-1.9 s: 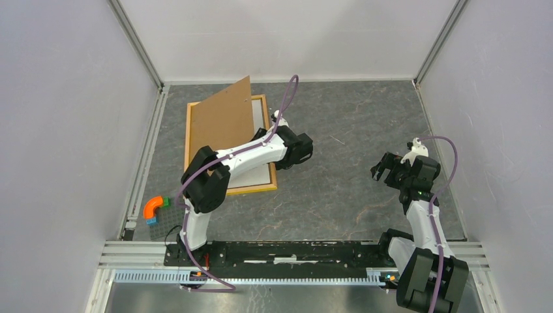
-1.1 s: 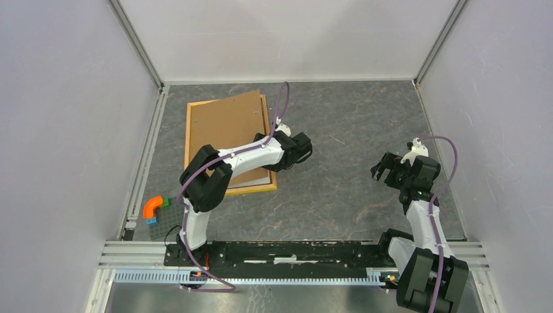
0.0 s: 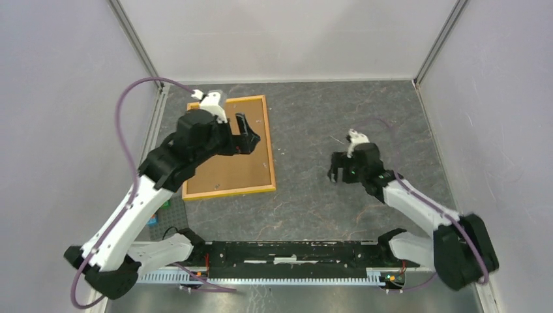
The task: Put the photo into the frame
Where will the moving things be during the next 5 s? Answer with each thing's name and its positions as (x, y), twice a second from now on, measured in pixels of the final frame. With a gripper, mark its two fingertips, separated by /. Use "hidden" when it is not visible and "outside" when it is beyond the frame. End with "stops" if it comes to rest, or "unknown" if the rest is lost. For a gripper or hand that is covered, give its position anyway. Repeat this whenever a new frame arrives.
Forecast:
wooden picture frame: (228, 146) (229, 147) (230, 148) (259, 162) (270, 168) stops
brown backing board: (228, 146) (229, 147) (230, 148) (259, 162) (270, 168) stops
robot's left gripper: (235, 138)/(260, 138) (220, 146)/(245, 149) (210, 144)/(237, 144) (219, 154)/(244, 151) (217, 193)/(232, 186) (224, 189)/(234, 184) (228, 188)/(233, 186) stops
robot's right gripper: (329, 173)/(349, 171) (266, 164)/(284, 159) (274, 176)/(290, 170) (315, 186)/(329, 183) (326, 198)/(342, 193) (320, 186)/(337, 179) (315, 183)/(332, 177) (312, 181)/(327, 176) (313, 182)/(325, 180) (320, 181)/(324, 181) (315, 182)/(328, 181)

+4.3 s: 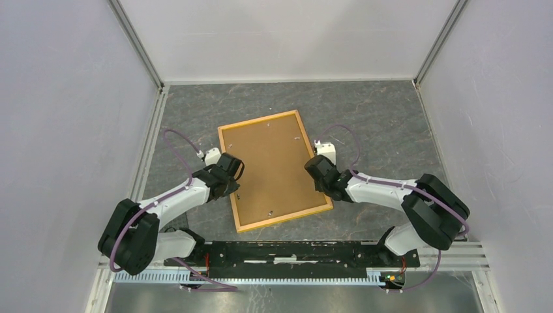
robot's right gripper: (320, 181)/(324, 180) (320, 181)/(324, 181) (309, 172)/(331, 166) (301, 141)/(321, 141) (296, 133)/(315, 137) (299, 136)/(315, 140) (301, 136)/(314, 139) (302, 132)/(318, 136) (299, 134)/(316, 137) stops

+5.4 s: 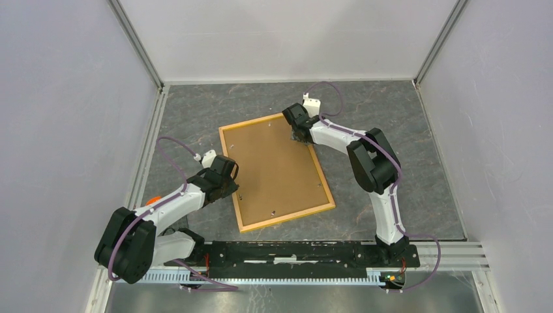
wooden picture frame: (273, 169) (273, 169) (273, 169) (273, 167) (273, 167) (277, 166) (286, 169) (291, 172) (291, 170) (296, 177) (300, 182)
brown backing board: (273, 169) (273, 169) (273, 169) (273, 167) (273, 167) (277, 166) (286, 169) (291, 172) (291, 170) (296, 177) (300, 182)
robot's left gripper: (232, 189)/(235, 187) (232, 189)/(235, 187) (232, 188)/(235, 186) (232, 187)/(235, 185) (232, 187)/(235, 185) (236, 187)/(239, 185) (250, 196)/(253, 194) (260, 204)/(268, 201) (253, 180)/(267, 176) (233, 175)/(252, 169) (234, 194)/(244, 191)
robot's right gripper: (301, 136)/(315, 138) (300, 138)/(311, 139) (308, 137)/(310, 137) (303, 136)/(310, 134) (304, 134)/(308, 133) (298, 136)/(312, 131) (329, 178)/(350, 179) (341, 198)/(358, 205) (354, 186)/(356, 187) (361, 161)/(361, 161) (345, 153)/(356, 150)

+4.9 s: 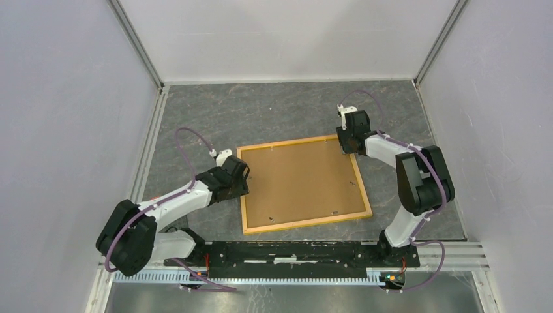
wooden picture frame: (300, 182) (300, 182) (300, 182) (300, 182) (300, 182) (300, 182) (299, 182) (299, 182) (298, 180) (293, 174) (289, 169)
brown backing board: (300, 182) (300, 182) (300, 182) (300, 182) (300, 182) (300, 182) (299, 182) (299, 182) (298, 180) (293, 174) (289, 169)
robot's left gripper: (232, 192)/(245, 189) (241, 192)/(244, 191) (241, 192)/(244, 191) (241, 192)/(244, 191) (241, 192)/(244, 191) (241, 192)/(244, 191) (240, 192)/(243, 190) (239, 191)/(243, 190) (239, 191)/(243, 190) (241, 195)/(244, 194) (257, 215)/(266, 213)
robot's right gripper: (345, 149)/(355, 146) (347, 176)/(361, 172) (349, 181)/(362, 178) (354, 181)/(362, 179) (355, 180)/(361, 179) (357, 180)/(362, 181) (357, 181)/(361, 181) (354, 182)/(362, 183) (357, 184)/(361, 184) (342, 171)/(358, 171) (305, 130)/(322, 127)

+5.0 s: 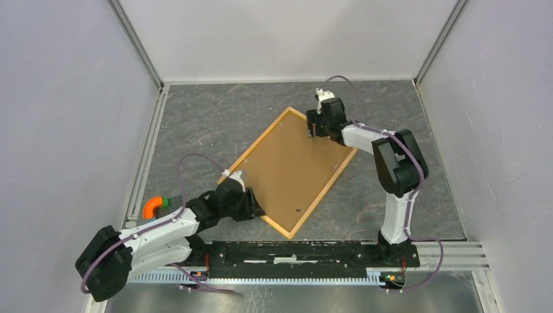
wooden picture frame: (289, 169) (288, 168) (288, 168) (289, 171) (292, 179) (294, 187) (297, 187) (300, 186) (300, 186) (300, 186) (297, 181)
brown backing board: (289, 169) (288, 168) (288, 168) (289, 171) (292, 179) (294, 187) (297, 187) (300, 186) (300, 186) (300, 186) (297, 181)
robot's left gripper: (256, 214)/(264, 212) (259, 182)/(279, 184) (243, 144)/(265, 139) (250, 141)/(270, 139) (255, 153)/(261, 152) (249, 177)/(253, 175) (248, 184)/(252, 181) stops
robot's right gripper: (308, 131)/(325, 127) (303, 137)/(324, 128) (324, 166)/(346, 158) (328, 181)/(349, 173) (329, 182)/(351, 175) (337, 180)/(361, 178) (331, 163)/(350, 163) (334, 162)/(349, 164) (337, 157)/(346, 159) (340, 157)/(345, 159) (334, 150)/(339, 151)

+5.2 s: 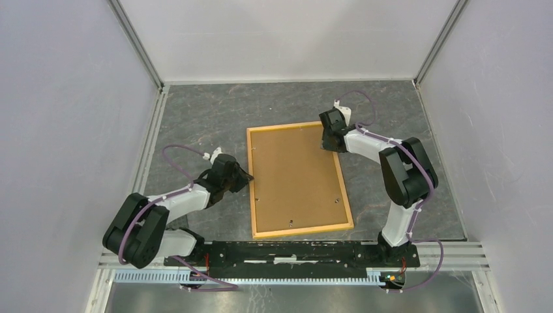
wooden picture frame: (296, 179) (295, 172) (295, 169) (297, 167) stops
brown backing board: (296, 179) (295, 172) (295, 169) (297, 167) stops
robot's left gripper: (250, 181)/(253, 179) (253, 187)/(256, 185) (259, 196)/(268, 191) (262, 192)/(263, 191) (263, 189)/(263, 189) stops
robot's right gripper: (326, 146)/(336, 147) (305, 133)/(322, 133) (291, 133)/(311, 127) (340, 162)/(361, 159) (344, 158)/(364, 155) (344, 159)/(362, 155) (349, 158)/(358, 156) (346, 157)/(360, 154) (345, 158)/(358, 155) (346, 155)/(356, 153) (346, 149)/(352, 148)

